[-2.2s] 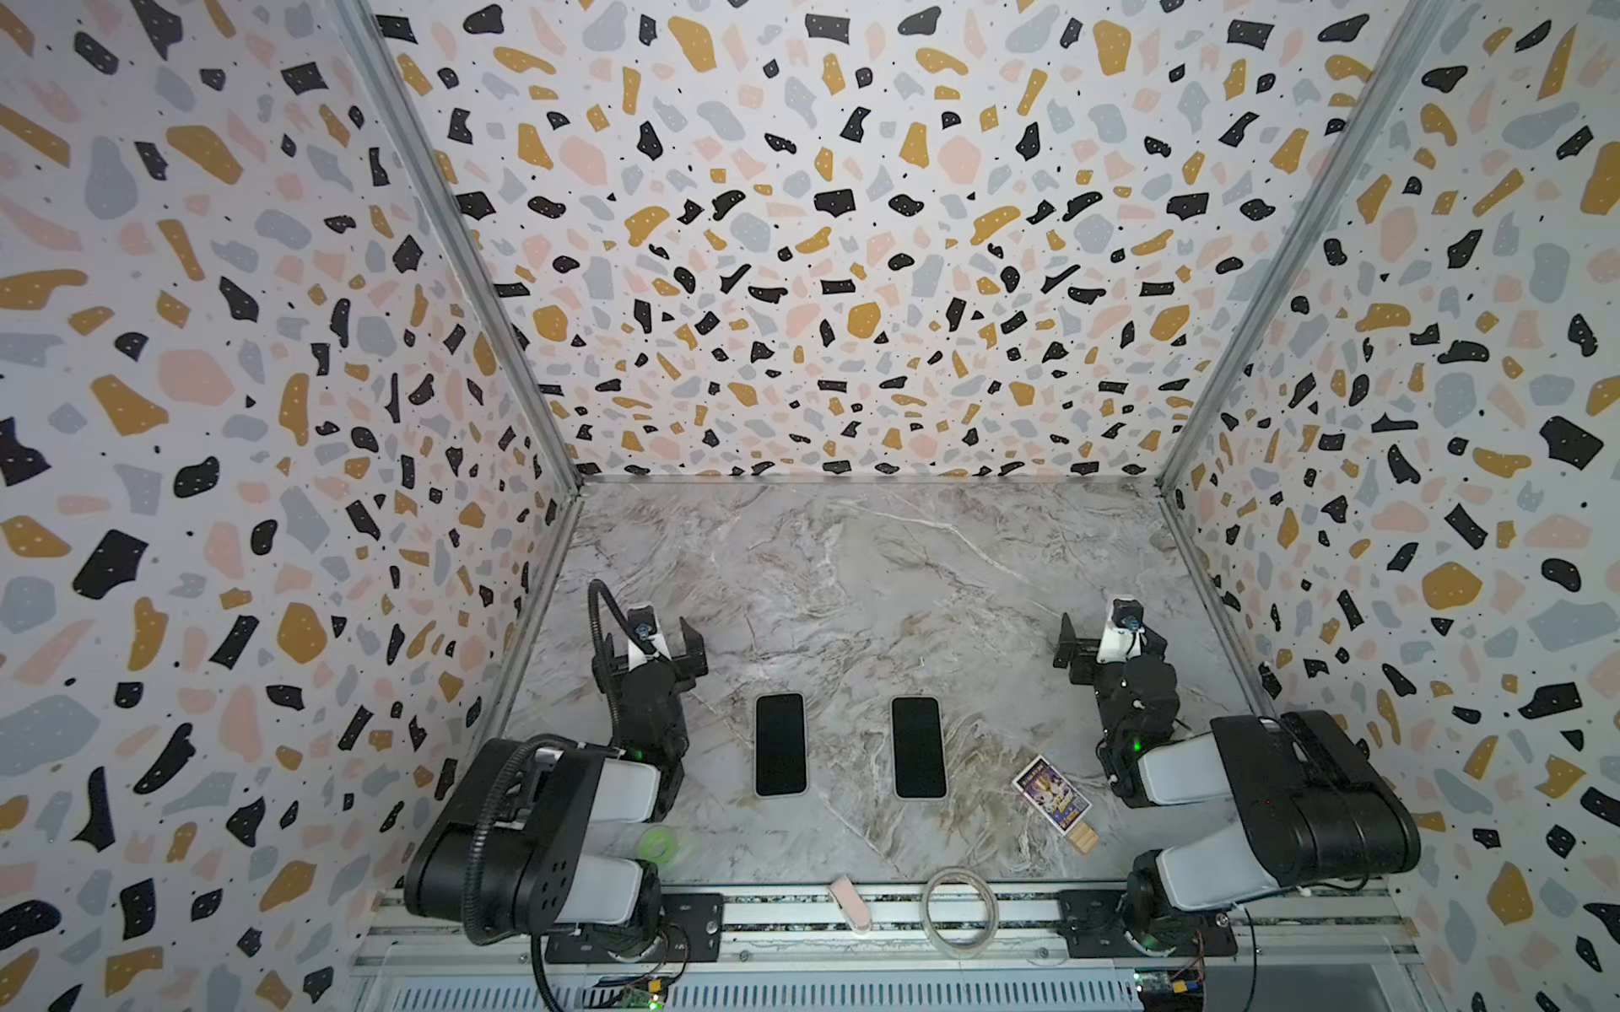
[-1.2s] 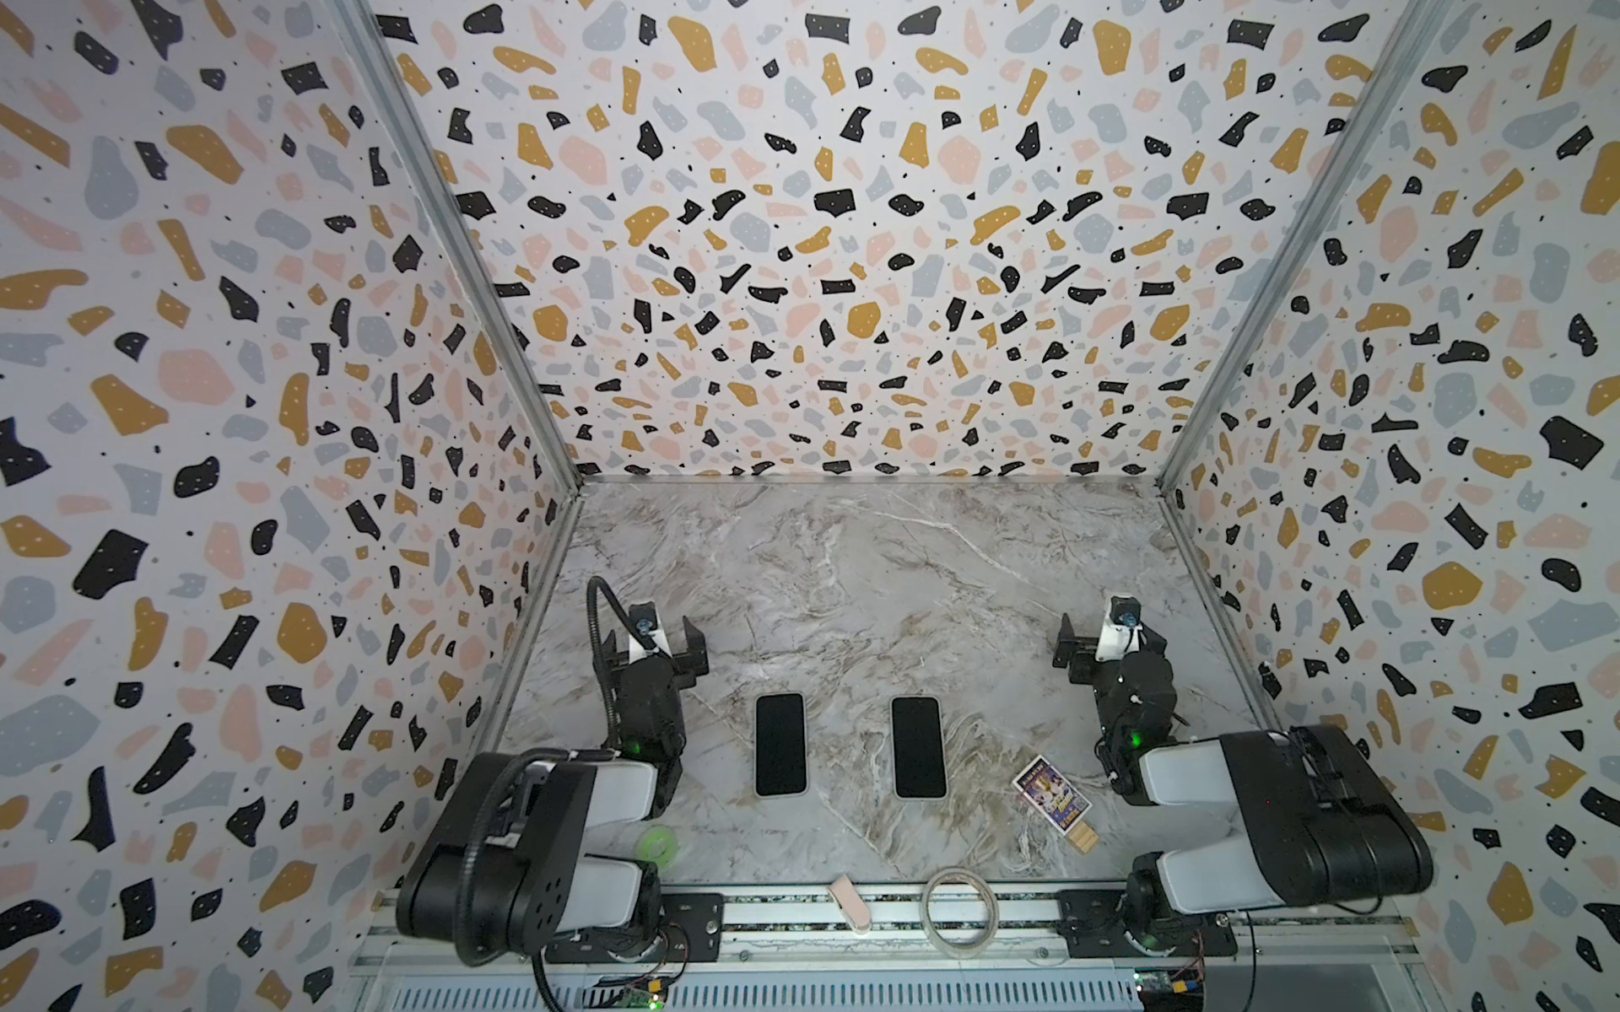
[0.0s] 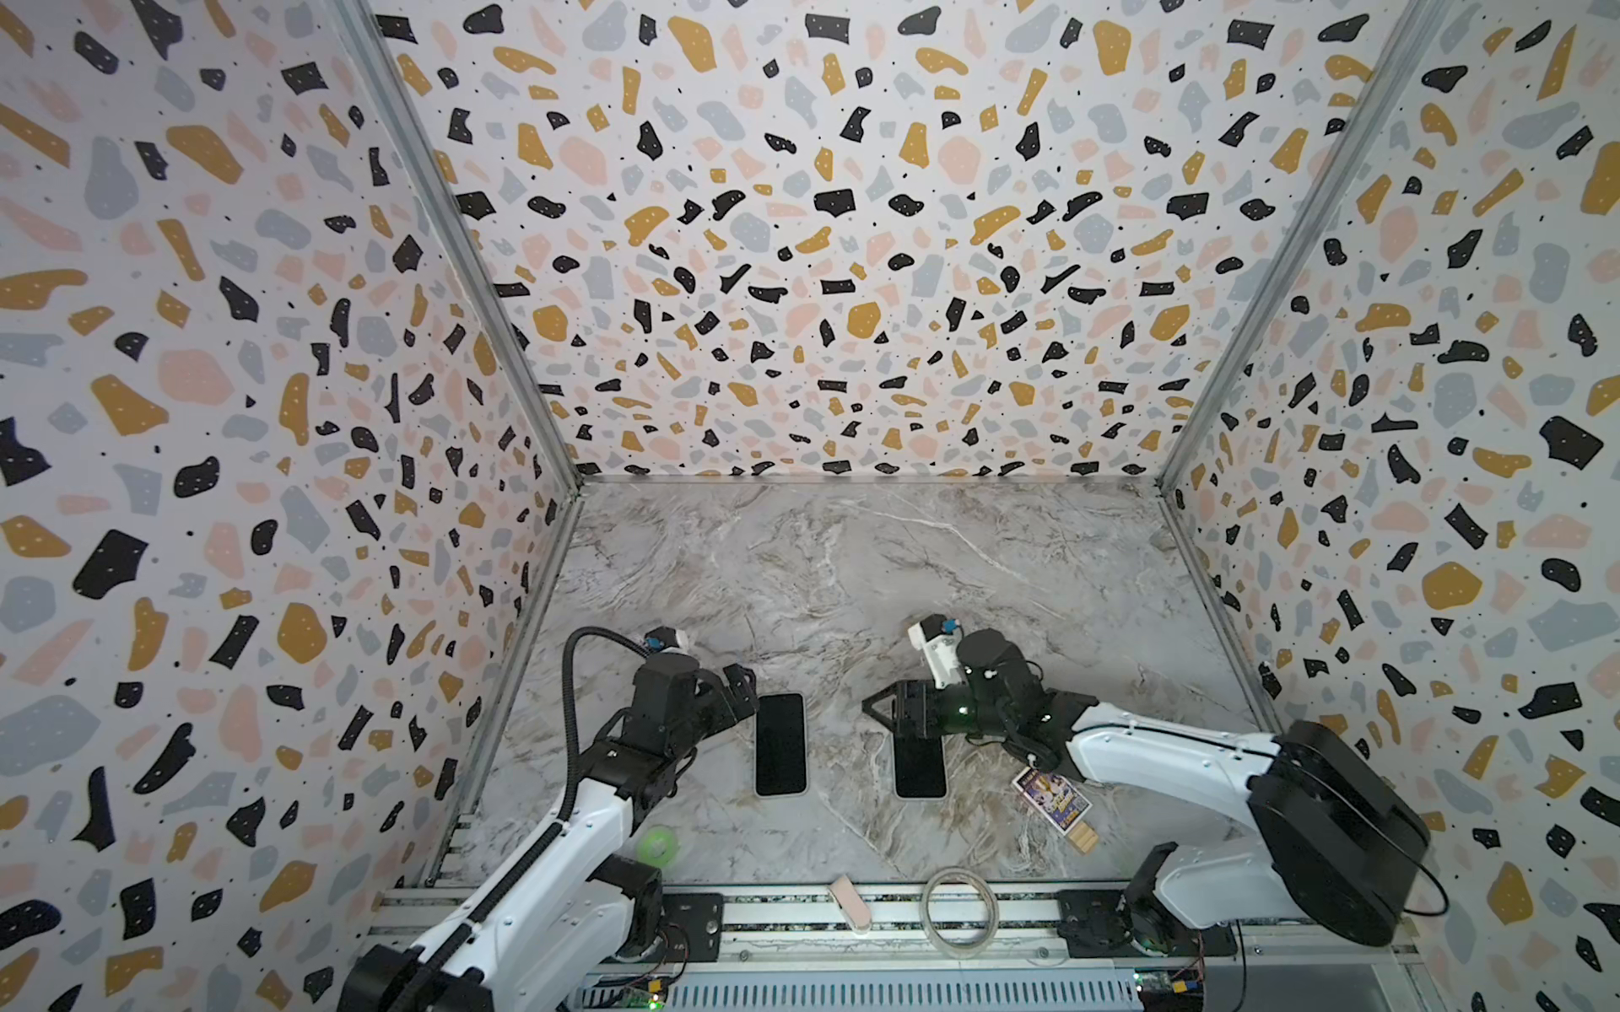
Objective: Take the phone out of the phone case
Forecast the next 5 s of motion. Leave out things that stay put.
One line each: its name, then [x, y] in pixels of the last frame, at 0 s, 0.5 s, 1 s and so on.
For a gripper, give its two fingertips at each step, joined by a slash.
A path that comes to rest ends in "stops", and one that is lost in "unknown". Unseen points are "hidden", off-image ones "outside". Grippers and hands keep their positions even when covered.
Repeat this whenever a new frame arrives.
robot's left gripper: [694, 702]/[749, 677] [723, 723]/[772, 702] [741, 728]/[784, 707] [755, 728]/[795, 709] [759, 737]/[796, 716] [760, 739]/[793, 717] [767, 731]/[795, 710] [764, 732]/[795, 712] [749, 722]/[791, 704] [750, 718]/[794, 702] [764, 715]/[810, 703]
robot's right gripper: [862, 709]/[895, 707] [798, 777]/[826, 777] [799, 774]/[826, 776] [791, 771]/[815, 772] [789, 763]/[811, 765] [791, 759]/[812, 761] [798, 745]/[820, 747] [799, 742]/[822, 743] [806, 743]/[831, 744] [800, 765]/[827, 770] [807, 759]/[831, 766]

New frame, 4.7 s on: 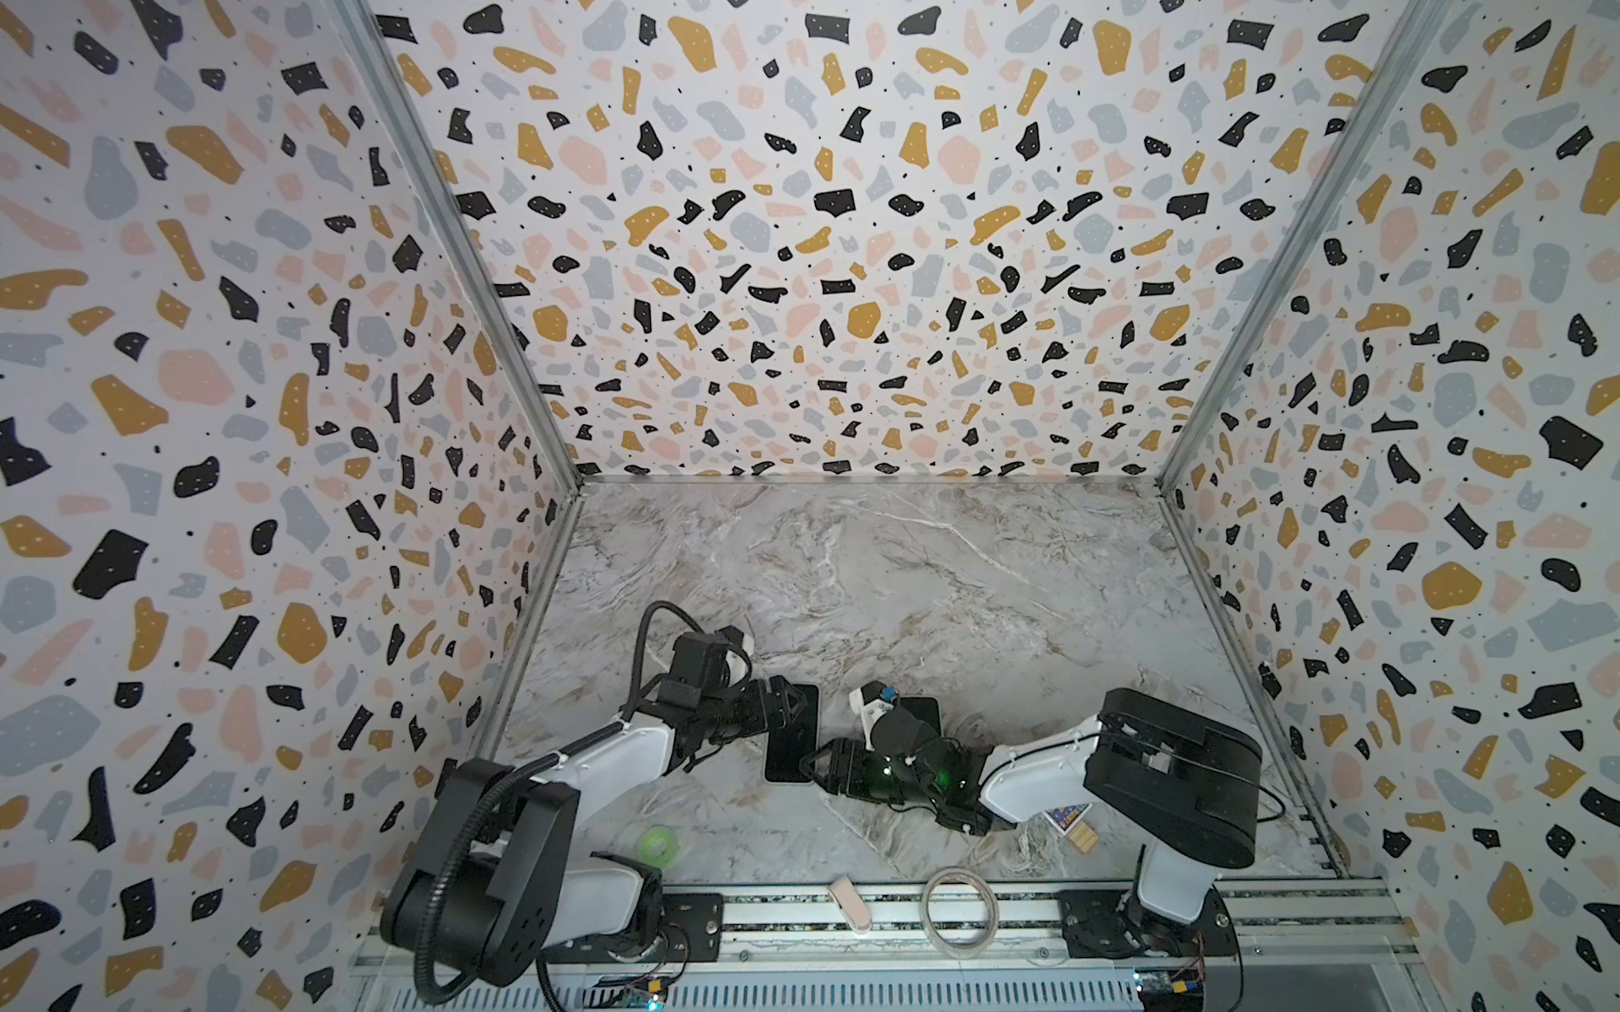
black phone in pale case: [792, 731] [792, 731] [799, 736] [800, 737] [801, 730] [809, 726] [813, 726] [814, 726] [813, 731] [830, 731] [827, 719]
robot's left gripper: [758, 717]/[804, 704] [768, 714]/[813, 702] [774, 725]/[815, 713] [777, 733]/[817, 720] [776, 729]/[815, 712] [784, 732]/[822, 716] [795, 723]/[829, 708] [780, 714]/[820, 700] [775, 722]/[811, 704] [784, 713]/[811, 694] [789, 709]/[807, 690]
robot's right gripper: [801, 766]/[827, 773] [809, 755]/[832, 761] [811, 744]/[831, 751] [811, 734]/[831, 740] [806, 727]/[827, 732] [806, 718]/[827, 724] [805, 718]/[823, 723] [812, 722]/[826, 726] [824, 728]/[829, 730] [840, 726]/[843, 728] [838, 714]/[840, 716]

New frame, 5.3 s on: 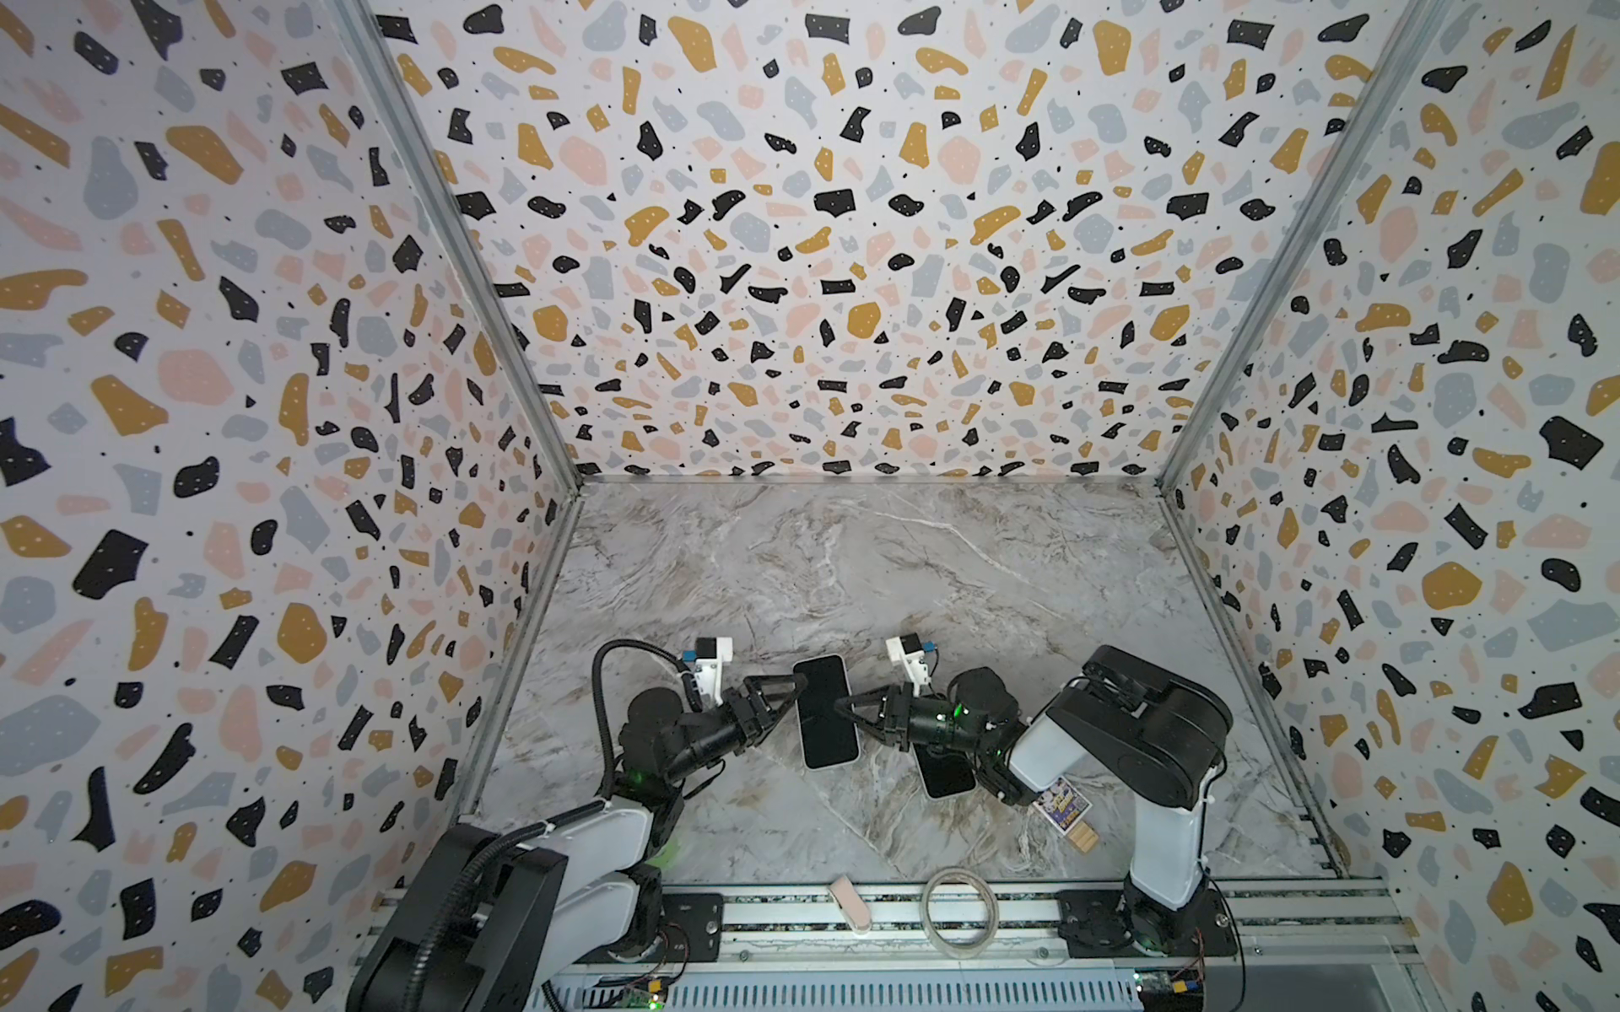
black phone in pale case: [825, 711] [818, 715] [810, 719] [810, 704] [810, 676] [805, 596] [802, 546] stops
robot's left gripper: [793, 698]/[805, 682] [794, 695]/[804, 680] [806, 700]/[812, 690] [809, 697]/[810, 694] [805, 655]/[807, 653] [787, 558]/[789, 557] [780, 521]/[781, 522] stops
robot's right gripper: [834, 708]/[835, 710] [832, 703]/[833, 706] [820, 710]/[821, 712] [822, 708]/[823, 710] [831, 686]/[838, 694] [880, 654]/[891, 640] [860, 663]/[859, 629] [840, 646]/[835, 607] [841, 642]/[837, 607] [846, 629]/[844, 603] [846, 622]/[844, 608]

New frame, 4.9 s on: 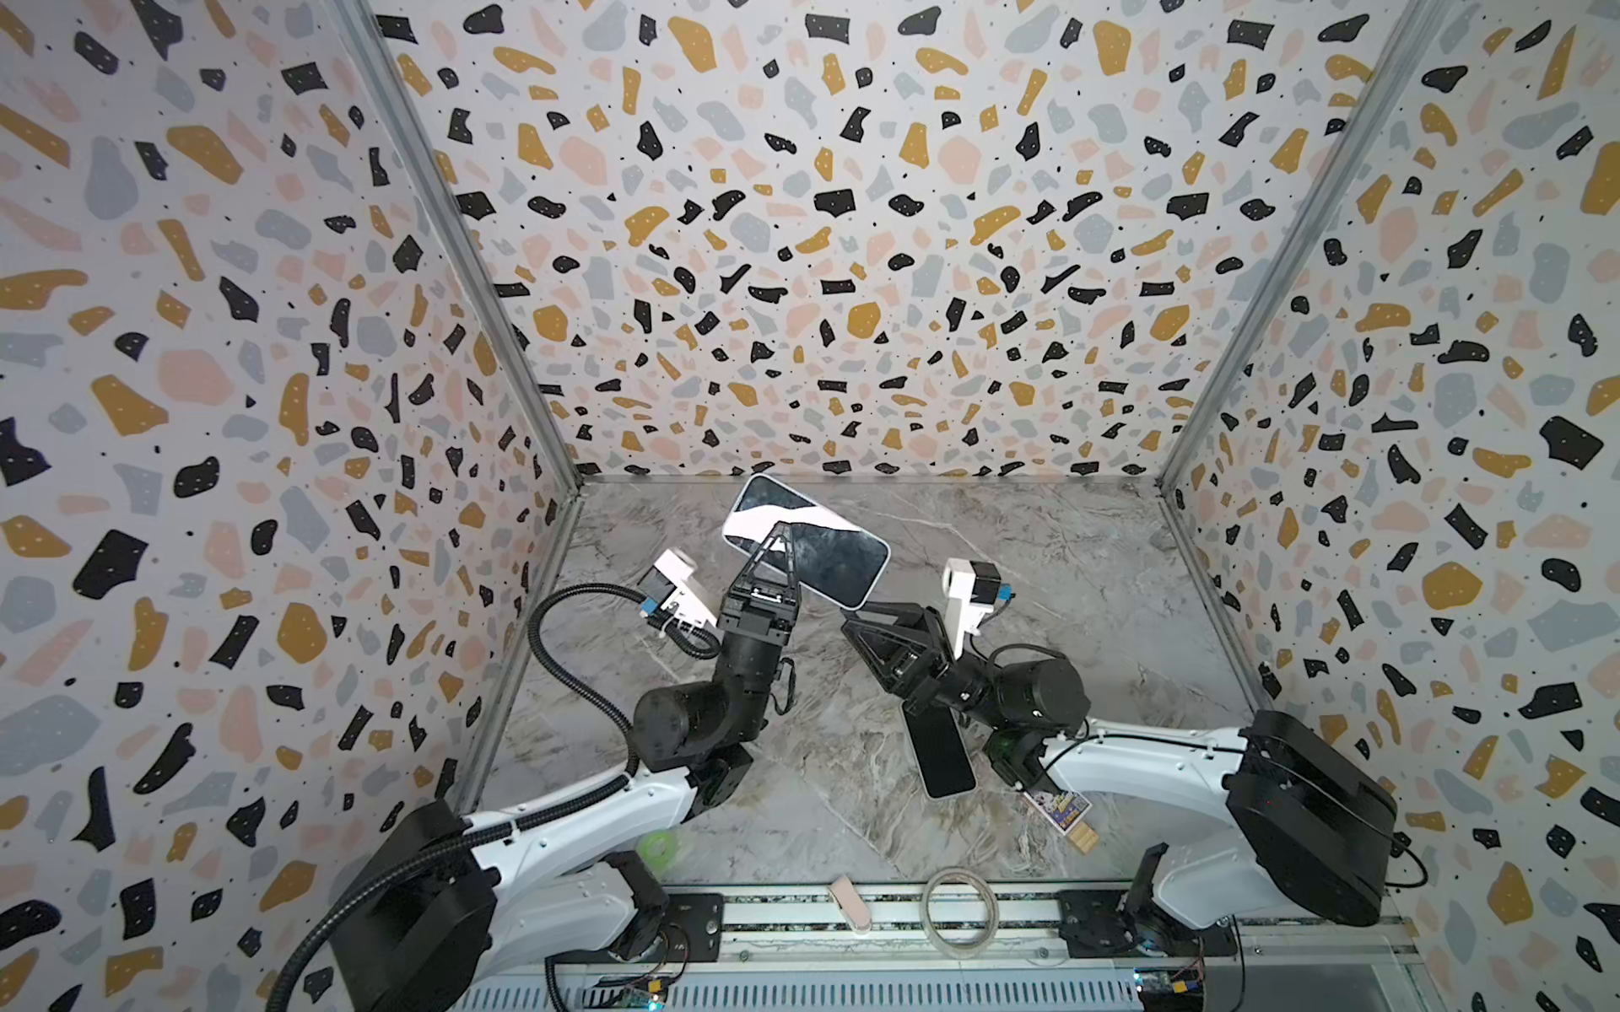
black phone in pale case: [805, 541] [808, 541] [814, 539] [819, 542] [823, 544] [826, 540] [834, 537] stops
robot's left gripper: [788, 524]/[787, 524] [789, 524]/[788, 525] [796, 523]/[795, 523] [800, 524]/[799, 524] [804, 525]/[804, 525] [806, 525]/[805, 525] [814, 518]/[813, 517] [824, 520]/[823, 519] [834, 527]/[833, 527] [829, 522]/[827, 522] [817, 526]/[816, 526]
robot's right gripper: [846, 623]/[844, 607] [844, 616]/[843, 612] [858, 629]/[855, 605] [860, 627]/[857, 608] [859, 621]/[858, 609] [857, 617]/[857, 612] [859, 615]/[860, 608] [852, 613]/[853, 607] [868, 633]/[876, 611] [875, 658]/[871, 628] [881, 639]/[874, 606]

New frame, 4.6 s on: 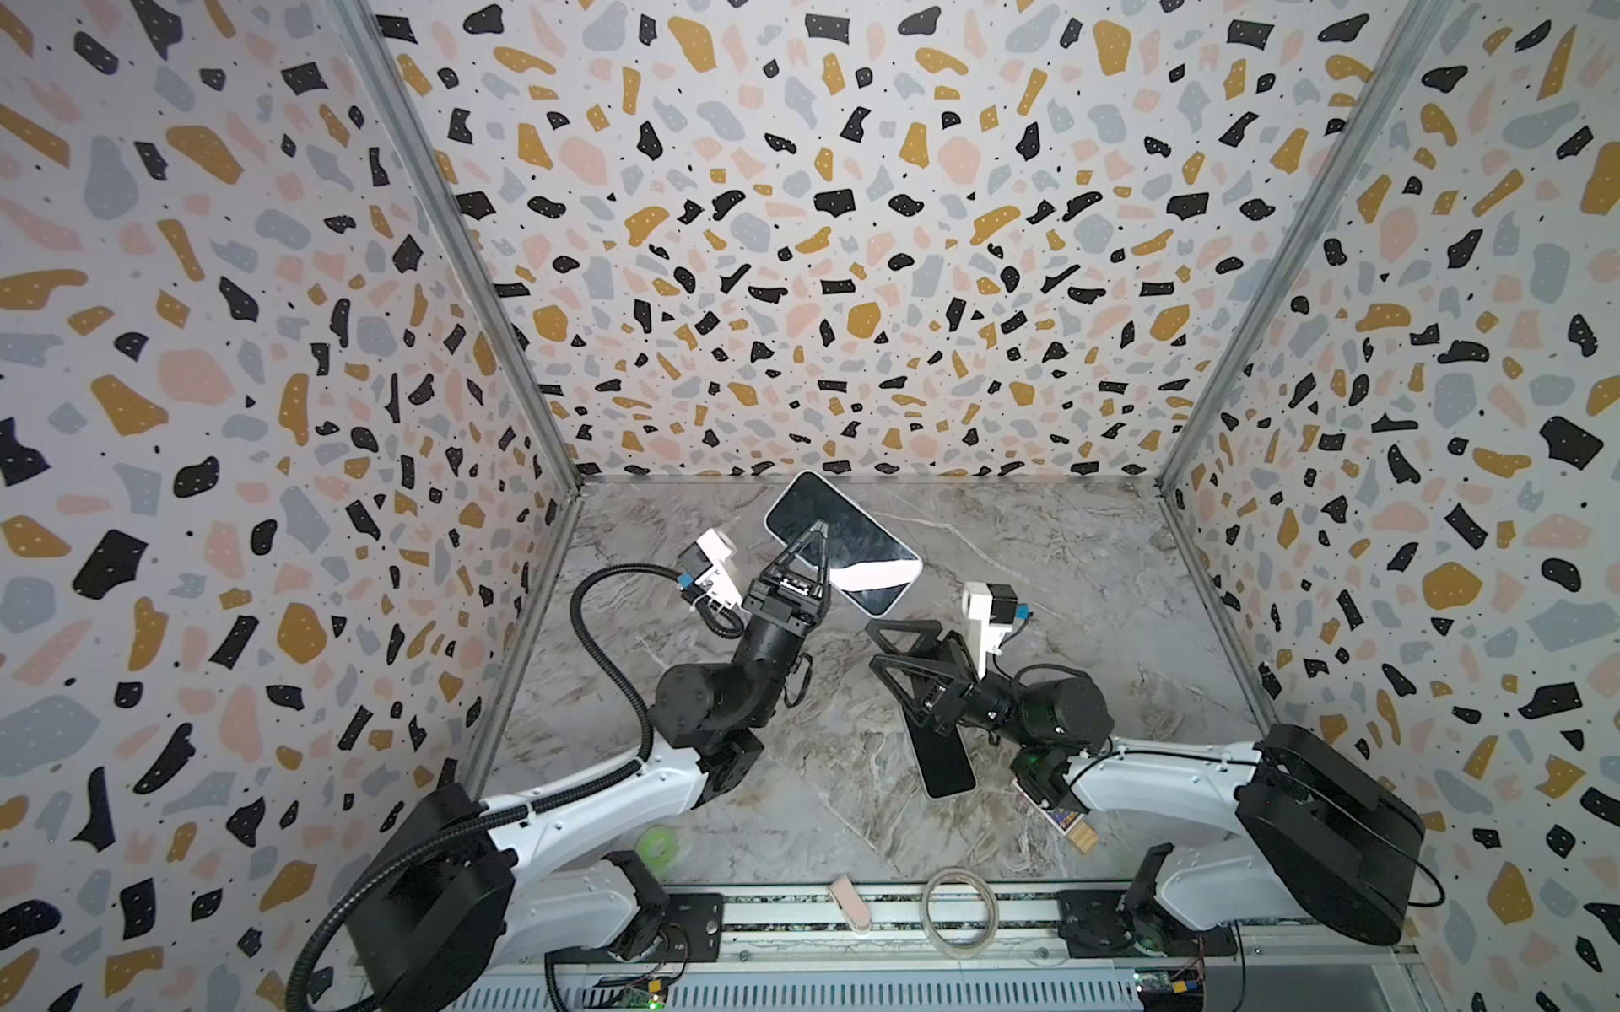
robot's left gripper: [827, 522]/[825, 522] [817, 526]/[815, 526] [813, 528]/[811, 528] [812, 532]/[810, 532] [808, 532]/[806, 532] [820, 522]/[818, 521] [828, 529]/[826, 528] [815, 533]/[814, 533] [805, 543]/[805, 543] stops
robot's right gripper: [874, 658]/[870, 625] [880, 636]/[873, 604] [865, 634]/[860, 610] [864, 629]/[860, 610] [862, 622]/[861, 618] [866, 622]/[866, 617] [870, 640]/[869, 616] [853, 652]/[853, 607] [847, 633]/[852, 600] [856, 626]/[858, 603] [863, 622]/[863, 607]

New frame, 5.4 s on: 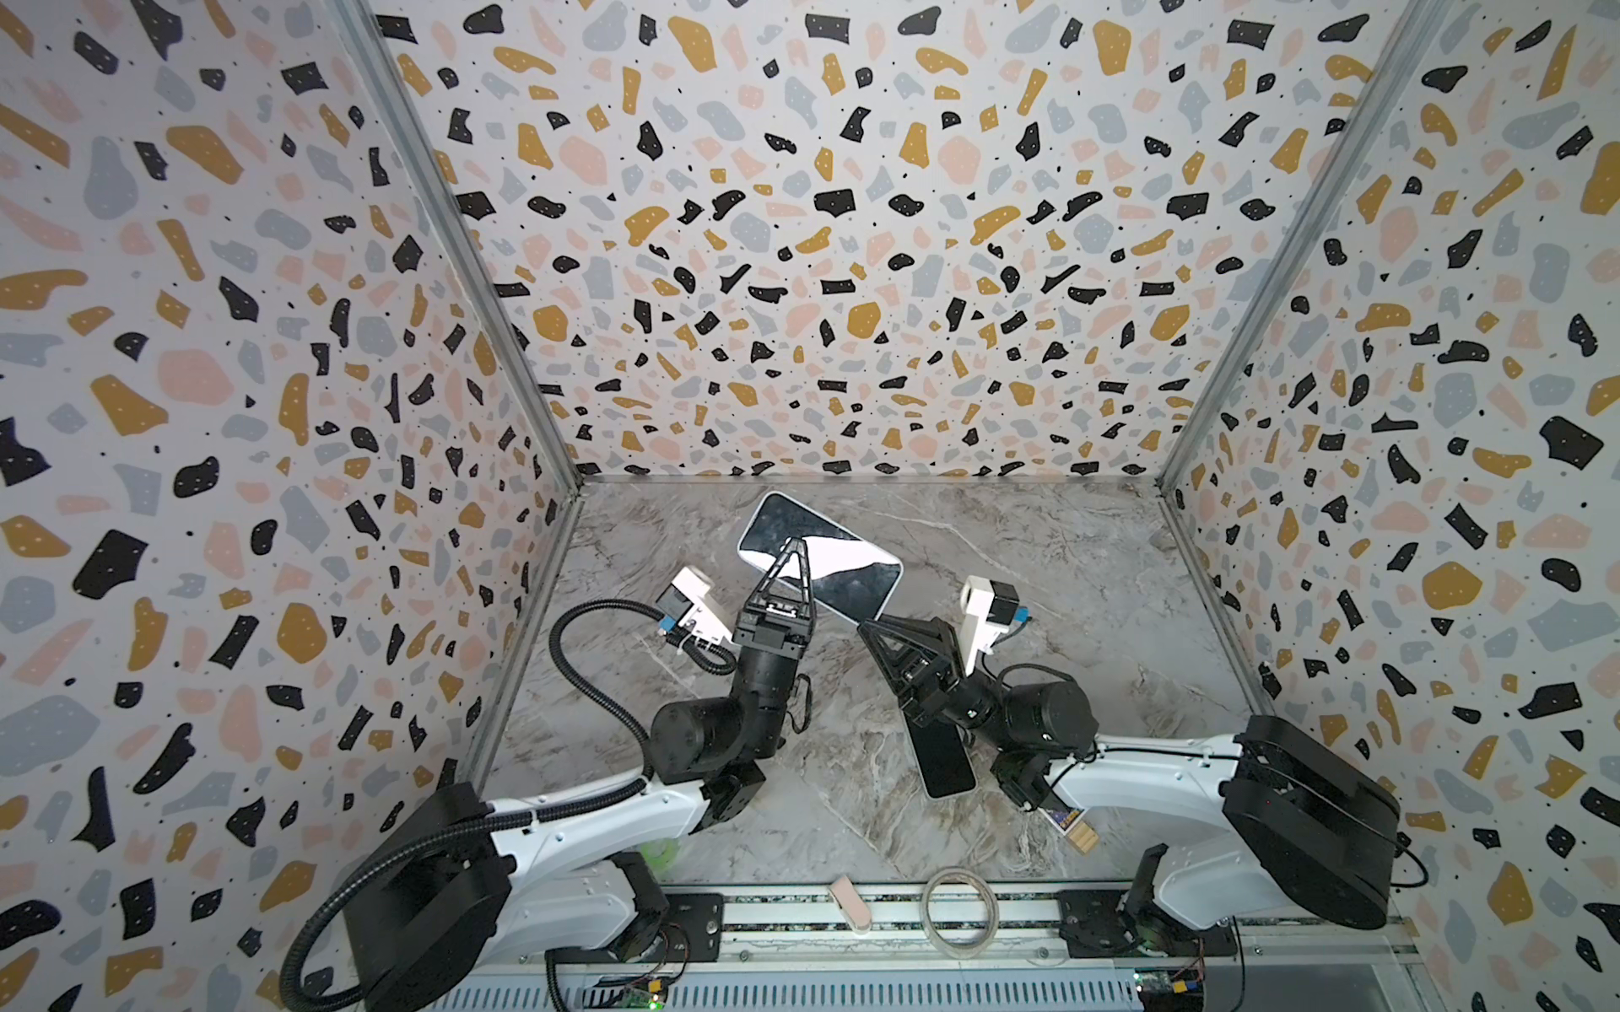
black phone in pale case: [820, 559] [840, 549] [849, 549] [857, 549] [876, 551] [885, 556] stops
robot's left gripper: [802, 541]/[801, 541] [824, 525]/[823, 525] [833, 528]/[831, 527] [840, 525]/[839, 523] [856, 521]/[855, 519] [872, 531]/[872, 529] stops
robot's right gripper: [863, 621]/[863, 615] [879, 623]/[880, 616] [879, 626]/[881, 618] [878, 630]/[881, 621] [871, 627]/[874, 621] [882, 644]/[900, 612] [885, 679]/[903, 627] [901, 652]/[915, 607] [899, 644]/[910, 610] stops

